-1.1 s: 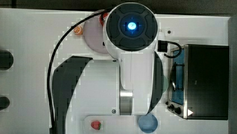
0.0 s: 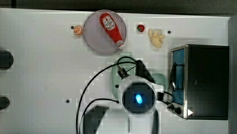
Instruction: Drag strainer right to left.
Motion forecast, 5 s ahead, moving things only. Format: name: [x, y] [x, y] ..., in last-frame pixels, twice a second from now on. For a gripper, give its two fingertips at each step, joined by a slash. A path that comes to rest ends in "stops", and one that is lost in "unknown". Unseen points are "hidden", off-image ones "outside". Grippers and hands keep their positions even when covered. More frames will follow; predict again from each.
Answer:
green oval strainer: [127, 78] [127, 78] [127, 78] [127, 78] [120, 79] [114, 81] [103, 80] [93, 79] [83, 78] [72, 78] [61, 78]
gripper: [136, 93]/[125, 75] [125, 97]/[121, 81] [123, 84]/[121, 69] [118, 89]/[118, 74] [107, 88]/[107, 73] [102, 91]/[101, 76] [90, 87]/[90, 72] [81, 89]/[80, 75] [69, 85]/[69, 70] [58, 84]/[59, 69] [50, 88]/[51, 73]

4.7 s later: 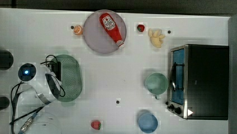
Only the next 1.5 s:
green oval strainer: [66, 78] [57, 79] [51, 79] [50, 79]
gripper: [55, 86]/[56, 71] [46, 88]/[46, 73] [41, 87]/[41, 72] [57, 92]/[55, 76]

